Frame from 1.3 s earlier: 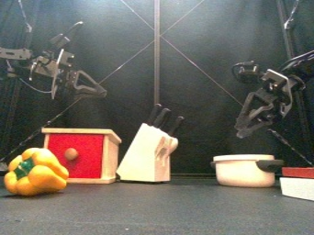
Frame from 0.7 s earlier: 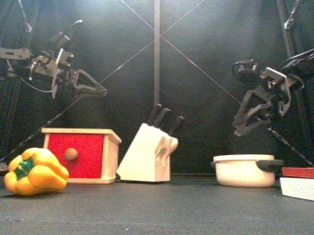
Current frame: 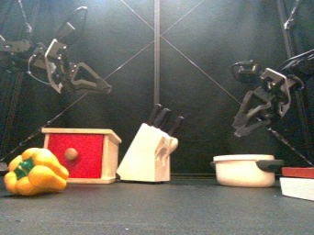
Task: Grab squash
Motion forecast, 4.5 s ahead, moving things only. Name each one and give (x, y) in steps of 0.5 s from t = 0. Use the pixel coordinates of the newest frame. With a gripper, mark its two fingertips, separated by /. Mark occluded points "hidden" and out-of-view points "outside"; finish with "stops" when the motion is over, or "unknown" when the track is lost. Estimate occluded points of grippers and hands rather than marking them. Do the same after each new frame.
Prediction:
yellow pepper-shaped squash: (36, 172) (36, 172) (36, 172) (36, 172) (36, 172) (33, 172) (29, 172) stops
left gripper: (108, 91)/(110, 89) (101, 96)/(105, 94) (94, 102)/(99, 100) (52, 105)/(81, 119) (34, 134)/(71, 149) (20, 151)/(59, 157) (7, 164)/(49, 164) (5, 169)/(51, 167) (11, 177)/(56, 170) (10, 178)/(56, 170)
right gripper: (237, 135)/(234, 127) (237, 136)/(234, 128) (237, 137)/(234, 129) (237, 137)/(234, 129) (237, 137)/(234, 129) (235, 139)/(232, 131) (233, 141)/(230, 133) stops

